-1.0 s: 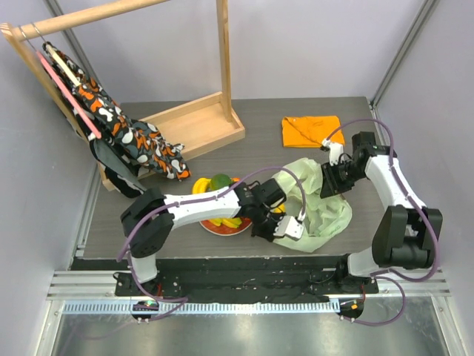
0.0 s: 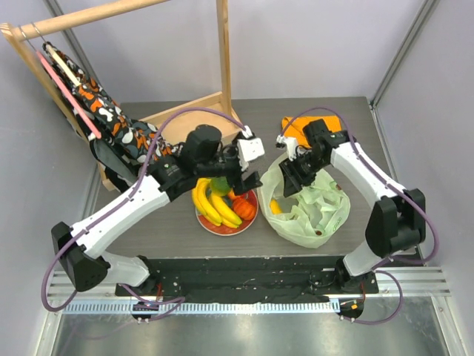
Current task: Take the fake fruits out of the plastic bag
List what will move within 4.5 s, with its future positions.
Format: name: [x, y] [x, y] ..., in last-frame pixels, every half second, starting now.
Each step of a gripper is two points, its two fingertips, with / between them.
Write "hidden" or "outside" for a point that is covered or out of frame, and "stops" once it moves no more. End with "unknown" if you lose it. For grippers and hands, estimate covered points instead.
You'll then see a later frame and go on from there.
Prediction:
pale green plastic bag: [304, 202] [302, 201] [301, 197] [308, 190] [317, 185] [317, 183] stops
yellow-orange fake mango: [277, 206] [278, 202] hidden [290, 184] [285, 158] [247, 194] [232, 203] hidden hidden hidden
robot's left gripper: [255, 158]/[263, 184] [223, 141]/[237, 162] [217, 142]/[231, 162] [222, 137]/[236, 157] [220, 132]/[236, 152] [160, 123]/[187, 134] [143, 127]/[171, 138] [143, 129]/[170, 138] [145, 130]/[171, 139] [148, 129]/[175, 138]
robot's right gripper: [285, 195]/[292, 190] [269, 207]/[278, 200] [280, 217]/[287, 211] [304, 189]/[311, 182] [287, 156]/[293, 147] [237, 201]/[238, 190] [233, 214]/[228, 203] [235, 204]/[228, 194] [237, 204]/[225, 189] [252, 188]/[242, 162]

